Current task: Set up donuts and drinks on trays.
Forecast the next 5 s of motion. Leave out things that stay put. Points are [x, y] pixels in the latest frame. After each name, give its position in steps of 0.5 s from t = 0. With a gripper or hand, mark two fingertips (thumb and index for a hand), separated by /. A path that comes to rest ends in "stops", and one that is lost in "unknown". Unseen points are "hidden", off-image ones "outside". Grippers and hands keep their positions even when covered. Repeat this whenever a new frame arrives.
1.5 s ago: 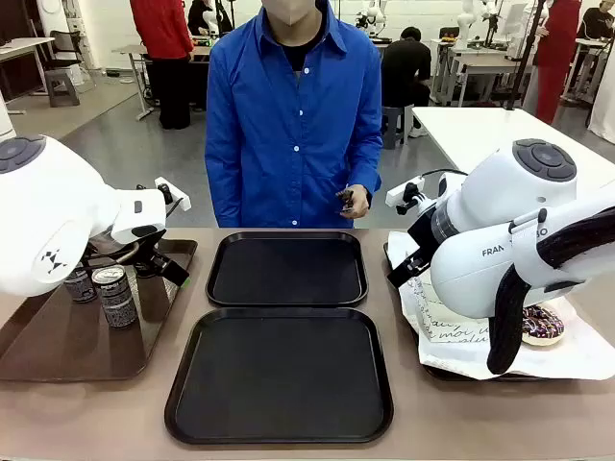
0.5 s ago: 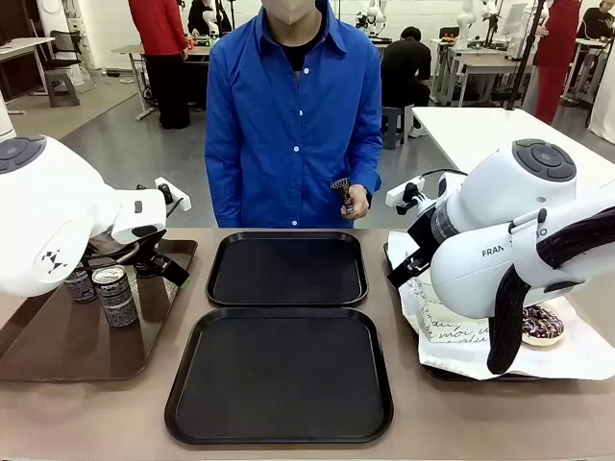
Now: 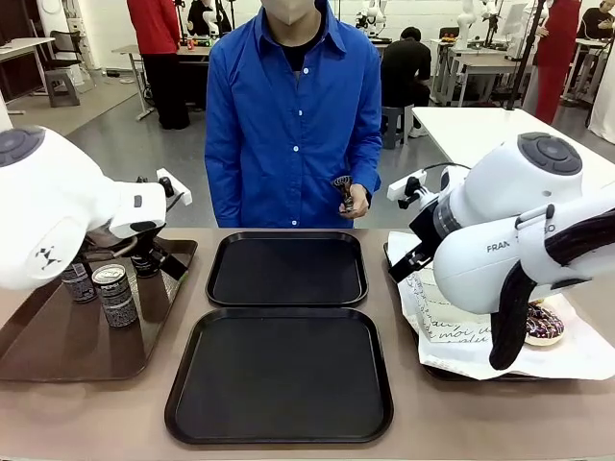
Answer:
red glazed donut: hidden hidden [484, 257] [484, 257] [484, 257] [484, 257] [484, 257] [484, 257] [484, 257] [482, 258] [478, 240]
metal tongs: [344, 193] [344, 193] [343, 193] [343, 194] [343, 196] [343, 198] [344, 197] [345, 196] [475, 208] [503, 233] [488, 220]
hand on the left: outside outside outside outside outside outside outside outside outside [246, 231]/[239, 238] [313, 199]/[310, 209]
hand on the right: [347, 189]/[340, 209] [347, 189]/[341, 210] [347, 189]/[341, 210] [347, 189]/[341, 211] [346, 191]/[341, 212] [346, 192]/[340, 212] [348, 192]/[341, 213] [350, 191]/[343, 213] [455, 194]/[473, 205] [493, 214]/[516, 225] [484, 208]/[502, 216]
robot's left gripper: [183, 278]/[152, 256] [163, 267]/[130, 238] [149, 297]/[111, 269] [165, 288]/[128, 271] [115, 180]/[104, 219] [24, 186]/[20, 239] outside outside stops
robot's right gripper: [426, 257]/[394, 278] [458, 240]/[423, 265] [525, 271]/[488, 307] [513, 278]/[476, 304] [546, 282]/[530, 259] [613, 321]/[602, 283] outside outside stops

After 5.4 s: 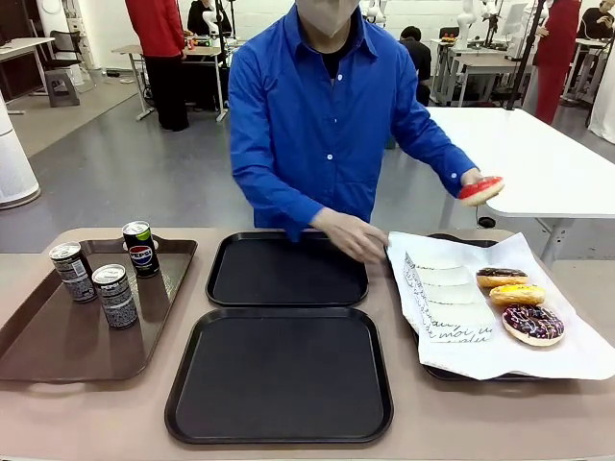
red glazed donut: [481, 191] [464, 173] [358, 181] [294, 192] [307, 224] [329, 259] [330, 265] [330, 270] stops
paper donut holder: [435, 268] [432, 259] [341, 231] [288, 214] [305, 237] [327, 272] [328, 276] stops
metal tongs: [474, 189] [455, 181] [382, 188] [338, 193] [362, 182] [392, 165] [379, 166] [366, 167] [360, 168] [358, 174] [427, 199]
hand on the left: [387, 240]/[384, 256] [406, 250]/[408, 264] [320, 217]/[320, 232] [269, 198]/[270, 211] [284, 220]/[289, 233] [305, 252]/[309, 266] outside outside outside outside outside
hand on the right: [463, 186]/[476, 199] [444, 180]/[445, 194] [385, 185]/[382, 200] [350, 188]/[344, 203] [366, 182]/[358, 196] [384, 174]/[376, 187] [369, 174]/[363, 188] [355, 175]/[350, 188] [349, 177]/[346, 190] [349, 174]/[350, 197] [415, 191]/[429, 208]
robot's left gripper: outside [74, 210]/[29, 241] [109, 244]/[55, 254] [134, 257]/[82, 262] [129, 253]/[76, 258] [130, 256]/[78, 261] [131, 270]/[82, 268] [130, 278]/[82, 278] [139, 280]/[89, 285] [139, 286]/[91, 290] [123, 297]/[110, 298]

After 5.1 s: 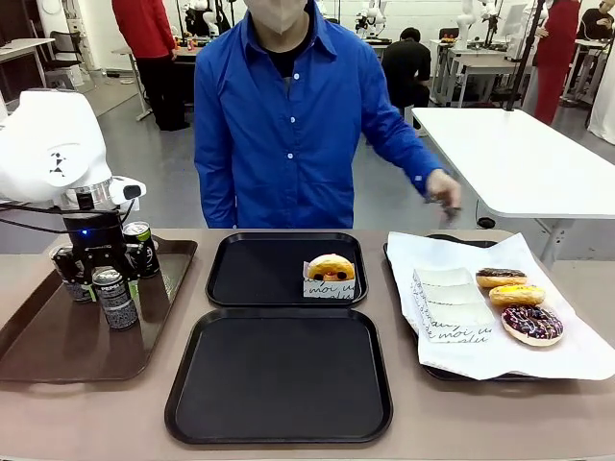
chocolate glazed donut: [501, 278] [501, 278] [495, 277] [491, 247] [473, 203] [450, 170] [419, 165] [353, 170] [300, 193] [299, 267] [338, 368]
paper donut holder: [444, 284] [444, 284] [444, 284] [444, 284] [444, 284] [440, 277] [374, 239] [291, 214] [290, 213] [306, 290] [338, 380]
Pepsi can: [115, 297] [111, 290] [99, 243] [96, 230] [143, 237] [188, 240] [131, 242] [121, 248] [134, 245] [175, 236] [110, 247]
metal tongs: [445, 205] [527, 236] [515, 238] [495, 226] [465, 201] [437, 179] [419, 178] [381, 181] [348, 188] [379, 151] [397, 152]
hand on the left: outside outside [234, 229]/[229, 234] [255, 208]/[252, 218] [336, 225]/[336, 237] [422, 260]/[423, 272] [355, 227]/[356, 243] [272, 201]/[273, 218] [267, 198]/[271, 210] [274, 260]/[280, 285] [309, 354]/[308, 386]
hand on the right: [431, 195]/[449, 210] [512, 224]/[541, 229] [504, 227]/[530, 231] [487, 217]/[507, 221] [456, 195]/[465, 205] [427, 177]/[425, 193] [416, 177]/[412, 194] [389, 177]/[382, 194] [360, 179]/[352, 196] [381, 166]/[371, 177] [389, 158]/[389, 174]
robot's left gripper: [131, 296]/[100, 298] [128, 289]/[97, 292] [113, 224]/[78, 225] [113, 230]/[78, 231] [171, 233]/[140, 231] [216, 242]/[188, 239] [135, 243]/[103, 240] [138, 251]/[107, 248] [149, 245]/[119, 242] [190, 236]/[163, 234] [132, 242]/[101, 241]

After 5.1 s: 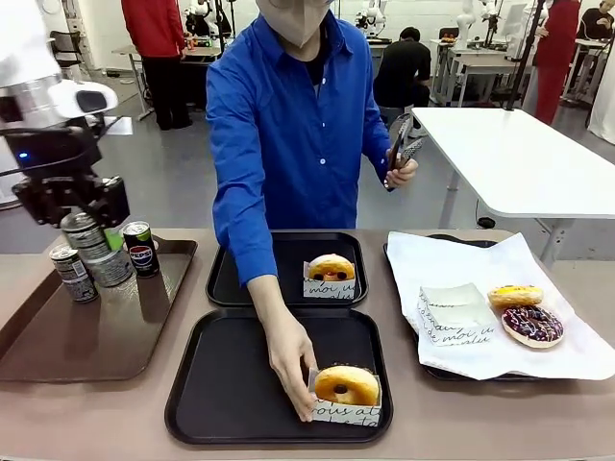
yellow glazed donut: [515, 296] [515, 296] [515, 296] [515, 296] [515, 296] [515, 296] [513, 294] [504, 286] [491, 255] [473, 210] [457, 181]
Pepsi can: [97, 249] [109, 246] [173, 227] [206, 239] [219, 257] [223, 259] stops
metal tongs: [401, 153] [377, 157] [353, 157] [351, 158] [381, 179] [477, 213] [551, 239] [536, 236] [504, 224] [461, 209] [435, 199]
hand on the left: [316, 373]/[313, 406] [267, 257]/[262, 272] [220, 228]/[215, 232] outside outside outside outside [244, 228]/[238, 232] [249, 227]/[241, 231] [274, 215]/[269, 222] [341, 225]/[341, 239]
hand on the right: [391, 157]/[392, 173] [371, 167]/[366, 182] [348, 170]/[343, 183] [346, 174]/[342, 186] [381, 182]/[378, 200] [473, 206]/[488, 222] [544, 224]/[571, 239] [532, 222]/[551, 236] [497, 216]/[513, 225] [450, 206]/[460, 214] [421, 196]/[424, 210]
robot's left gripper: [117, 247]/[83, 246] [119, 252]/[86, 251] [184, 227]/[155, 226] [220, 239]/[194, 237] [232, 258]/[208, 256] [245, 261]/[210, 257] [245, 251]/[204, 246] [228, 236]/[184, 230] [224, 241]/[179, 235] [226, 239]/[181, 234] [155, 231]/[105, 232]

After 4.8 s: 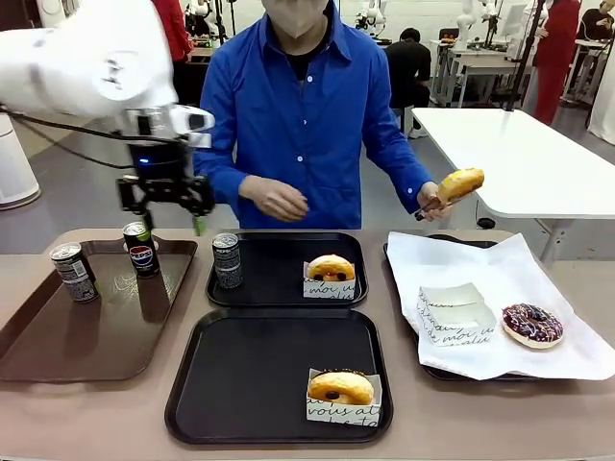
yellow glazed donut: [460, 185] [451, 174] [445, 169] [414, 168] [332, 174] [289, 190] [290, 196] [331, 258] [339, 337] stops
paper donut holder: [452, 303] [452, 303] [440, 288] [378, 226] [310, 214] [286, 211] [291, 207] [332, 280] [337, 347] stops
metal tongs: [438, 202] [430, 194] [425, 192] [408, 189] [362, 186] [344, 184] [357, 164] [390, 171] [401, 173] [388, 175] [380, 175]
hand on the left: [306, 199]/[306, 210] [394, 263]/[393, 282] [417, 269]/[417, 293] [353, 211]/[355, 234] [290, 198]/[292, 215] [264, 195]/[269, 209] [267, 194]/[271, 207] [304, 255]/[305, 279] [315, 325]/[308, 356] [276, 242]/[269, 256] [256, 211]/[249, 218]
hand on the right: [425, 200]/[428, 213] [414, 192]/[419, 205] [409, 189]/[413, 202] [399, 189]/[402, 200] [369, 182]/[365, 196] [354, 180]/[346, 194] [366, 172]/[358, 187] [382, 177]/[381, 193] [392, 177]/[391, 195] [379, 179]/[377, 197] [371, 179]/[369, 197]
robot's left gripper: [204, 234]/[157, 232] [88, 235]/[35, 240] [70, 240]/[17, 246] [75, 234]/[23, 240] [80, 235]/[33, 238] [88, 246]/[44, 248] [94, 254]/[50, 256] [94, 262]/[50, 264] [73, 269]/[71, 269] [73, 270]/[72, 270] [81, 266]/[53, 267]

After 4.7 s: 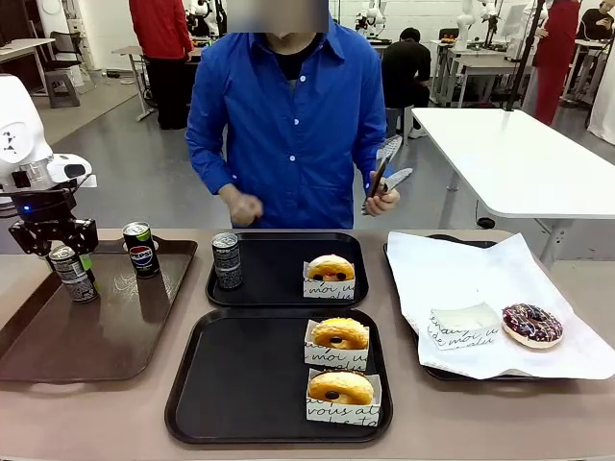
chocolate donut with sprinkles: [532, 326] [532, 326] [532, 326] [532, 326] [532, 326] [532, 326] [532, 326] [532, 326] [530, 324] [526, 321] [459, 264]
paper donut holder: [464, 327] [464, 327] [464, 327] [464, 327] [464, 327] [464, 327] [391, 281] [317, 235] [273, 207] hidden hidden
Pepsi can: [74, 273] [57, 267] [40, 262] [37, 252] [90, 227] [180, 212] [206, 222] [231, 232] [248, 253] [250, 289] [250, 316]
metal tongs: [383, 176] [378, 174] [373, 173] [375, 173] [403, 180] [422, 180] [453, 212] [483, 245] [501, 267] [500, 272] [459, 240]
hand on the left: [260, 209]/[254, 216] [253, 213]/[246, 220] [245, 216]/[239, 223] [256, 216]/[249, 223] [339, 201]/[329, 211] [458, 321]/[451, 337] outside outside outside outside outside
hand on the right: [374, 180]/[372, 198] [368, 179]/[367, 197] [363, 178]/[362, 196] [364, 177]/[363, 196] [392, 180]/[388, 197] [405, 181]/[407, 197] [430, 208]/[443, 217] [456, 234]/[479, 238] [471, 252]/[499, 253] [471, 257]/[496, 262] [440, 228]/[454, 236]
robot's left gripper: [85, 268]/[58, 269] [69, 256]/[39, 256] [34, 245]/outside [36, 248]/[2, 250] [106, 222]/[76, 216] [189, 214]/[166, 199] [220, 230]/[200, 211] [223, 231]/[203, 213] [273, 264]/[250, 254] [269, 310]/[248, 296] [259, 321]/[239, 305]

